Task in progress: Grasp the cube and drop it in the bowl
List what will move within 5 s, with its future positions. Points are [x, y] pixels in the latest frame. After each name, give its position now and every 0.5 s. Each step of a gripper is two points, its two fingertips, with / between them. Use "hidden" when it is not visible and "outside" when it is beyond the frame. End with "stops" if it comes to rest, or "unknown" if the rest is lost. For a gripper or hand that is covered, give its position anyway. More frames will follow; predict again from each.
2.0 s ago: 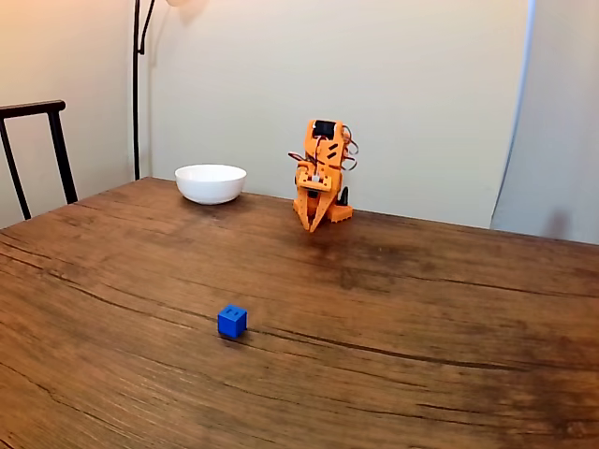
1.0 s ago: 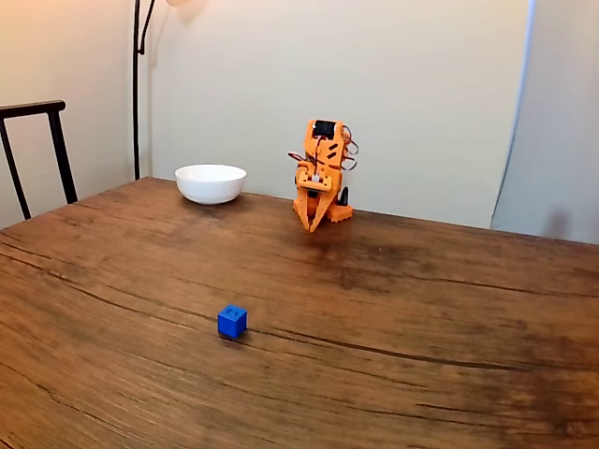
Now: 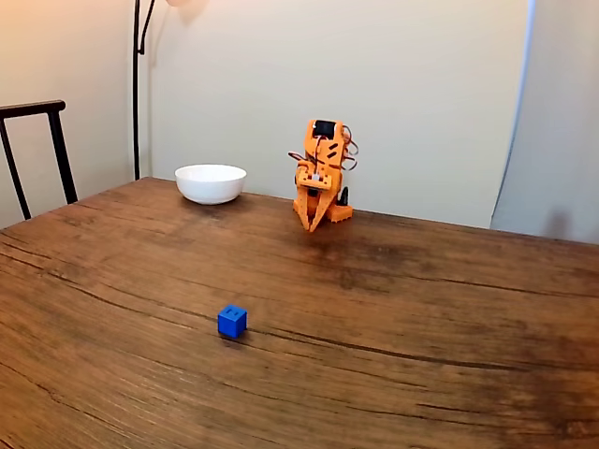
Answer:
gripper: [310, 224]/[310, 224] [306, 205]/[305, 205] [296, 173]/[296, 173] [281, 131]/[281, 131] [267, 118]/[267, 118] [254, 147]/[254, 147] [247, 186]/[247, 186] [248, 229]/[247, 229] [249, 274]/[210, 270] [264, 300]/[201, 292] [263, 317]/[200, 305]

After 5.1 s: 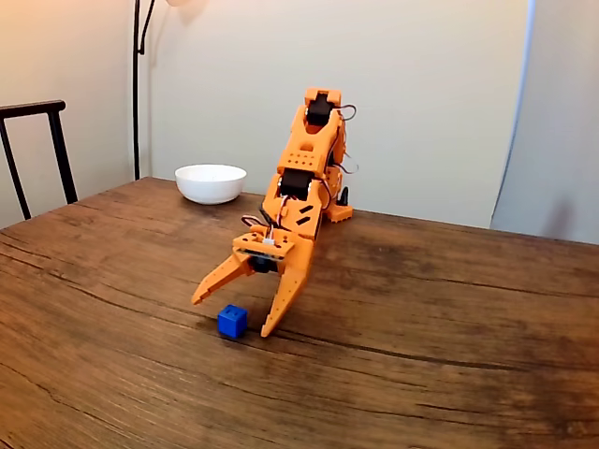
blue cube: [232, 322] [232, 322] [232, 322] [232, 322] [231, 299] [229, 271] [226, 235] [221, 165] [216, 109] [214, 112] [217, 141]
gripper: [263, 317]/[201, 306] [251, 318]/[207, 309] [248, 329]/[204, 320] [250, 333]/[212, 324] [246, 332]/[231, 328] [246, 322]/[230, 319] [235, 229]/[221, 228] [223, 138]/[214, 141] [208, 101]/[205, 104] [204, 114]/[208, 115] [204, 153]/[210, 153]

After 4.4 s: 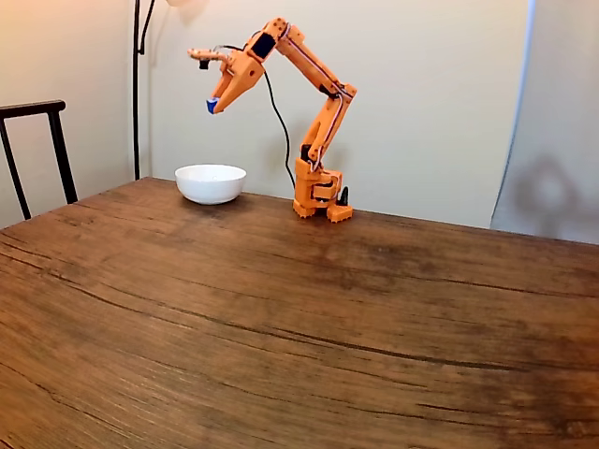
blue cube: [213, 106] [216, 135] [219, 165] hidden hidden hidden hidden hidden hidden hidden hidden
gripper: [203, 105]/[206, 107] [204, 147]/[209, 148] [208, 167]/[214, 167] [206, 168]/[220, 171] [212, 138]/[215, 139] [240, 129]/[240, 129] [275, 138]/[275, 138] [298, 142]/[298, 142] [304, 176]/[303, 176] [312, 208]/[311, 208] [313, 222]/[313, 222]

